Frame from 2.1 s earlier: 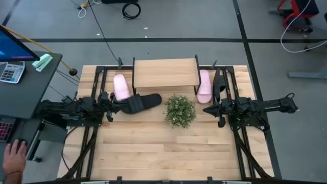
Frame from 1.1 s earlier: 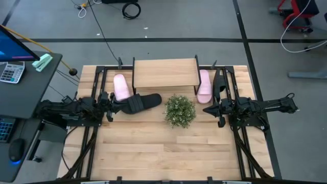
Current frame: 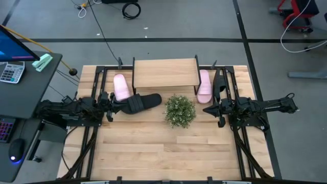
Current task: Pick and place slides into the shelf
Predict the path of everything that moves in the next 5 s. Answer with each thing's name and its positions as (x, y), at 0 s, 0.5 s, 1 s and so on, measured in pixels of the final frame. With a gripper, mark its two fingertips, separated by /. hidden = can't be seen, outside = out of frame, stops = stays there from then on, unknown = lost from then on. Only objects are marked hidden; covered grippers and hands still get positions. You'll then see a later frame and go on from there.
robot's left gripper: (128, 104)/(128, 105) (128, 104)/(128, 105) (128, 103)/(128, 104) (124, 93)/(124, 93) (121, 83)/(122, 84) (121, 88)/(121, 88) (115, 99)/(116, 98) (114, 105)/(117, 105) (115, 108)/(121, 109) (116, 107)/(123, 107) (123, 109)/(129, 107)
robot's right gripper: (202, 111)/(202, 110) (202, 111)/(202, 110) (202, 111)/(202, 110) (203, 106)/(203, 105) (211, 88)/(211, 87) (217, 77)/(217, 77) (211, 75)/(212, 75) (211, 73)/(211, 73) (210, 75)/(210, 75) (209, 77)/(210, 76) (209, 79)/(210, 77)

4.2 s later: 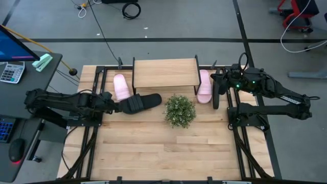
robot's left gripper: (115, 108)/(122, 108) (117, 107)/(124, 107) (125, 108)/(130, 106) (125, 105)/(130, 103) (126, 106)/(129, 105) (130, 111)/(133, 110) (129, 115)/(132, 115) (124, 115)/(129, 114) (120, 112)/(125, 111) (121, 110)/(126, 109) (123, 111)/(128, 109)

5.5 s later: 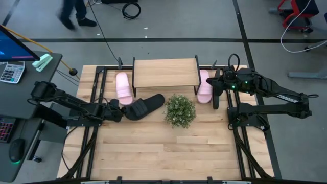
black slide sandal: (144, 107) (146, 110) (147, 115) (143, 120) (136, 112) (137, 92) (145, 67) (161, 62) (174, 58) (182, 57) (190, 57)
robot's left gripper: (127, 111)/(132, 110) (129, 112)/(130, 111) (132, 118)/(133, 118) (128, 120)/(129, 120) (115, 107)/(116, 108) (114, 91)/(116, 91) (125, 78)/(126, 78) (147, 76)/(147, 75) (169, 77)/(169, 76) (179, 74)/(179, 73) (179, 75)/(179, 74)
robot's right gripper: (206, 81)/(207, 79) (206, 81)/(207, 79) (205, 81)/(207, 80) (205, 81)/(207, 80) (205, 81)/(207, 80) (205, 81)/(207, 80) (204, 75)/(205, 73) (207, 68)/(208, 65) (210, 63)/(213, 60) (210, 62)/(213, 59) (209, 55)/(211, 53)

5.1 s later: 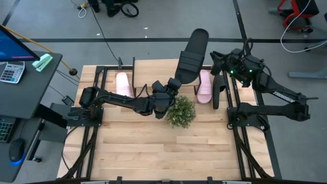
black slide sandal: (192, 57) (195, 57) (197, 57) (198, 57) (199, 57) (199, 57) (198, 57) (197, 55) (193, 50) stops
robot's left gripper: (179, 75)/(179, 74) (181, 75)/(182, 74) (182, 73)/(183, 72) (184, 73)/(185, 72) (184, 73)/(185, 72) (183, 72)/(184, 71) (182, 71)/(183, 70) (180, 68)/(180, 67) (178, 64)/(179, 63) (178, 63)/(179, 61) (177, 66)/(178, 65)
robot's right gripper: (210, 53)/(212, 51) (212, 44)/(214, 45) (209, 39)/(211, 41) (209, 38)/(211, 40) (206, 43)/(207, 44) (205, 51)/(206, 52) (208, 52)/(210, 52) (210, 53)/(213, 52) (208, 62)/(210, 57) (200, 60)/(203, 53) (191, 64)/(194, 58)

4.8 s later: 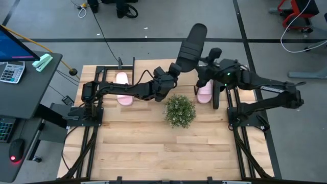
black slide sandal: (192, 48) (191, 51) (191, 54) (192, 56) (192, 57) (191, 59) (193, 61) (192, 65) (190, 67) (188, 72) (187, 73)
robot's left gripper: (178, 64)/(179, 63) (178, 68)/(179, 67) (179, 70)/(179, 69) (179, 72)/(180, 70) (180, 73)/(181, 72) (180, 74)/(181, 73) (185, 78)/(188, 72) (184, 71)/(188, 68) (179, 65)/(183, 65) (180, 67)/(184, 67) (181, 68)/(185, 69)
robot's right gripper: (192, 64)/(194, 58) (191, 64)/(194, 58) (188, 71)/(189, 65) (187, 68)/(188, 62) (189, 65)/(190, 59) (190, 62)/(190, 62) (191, 60)/(192, 59) (192, 65)/(192, 65) (190, 67)/(190, 67) (188, 71)/(188, 71) (188, 72)/(187, 72)

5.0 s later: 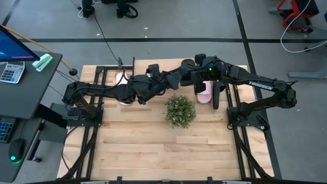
robot's left gripper: (181, 68)/(185, 69) (183, 71)/(187, 73) (184, 72)/(188, 73) stops
robot's right gripper: (188, 72)/(187, 72) (189, 74)/(189, 73) (188, 79)/(188, 79) (188, 79)/(188, 79) (188, 79)/(188, 78) (188, 80)/(188, 78) (189, 80)/(189, 77) (189, 81)/(189, 76) (190, 83)/(190, 78) (191, 84)/(191, 77) (198, 81)/(199, 75)

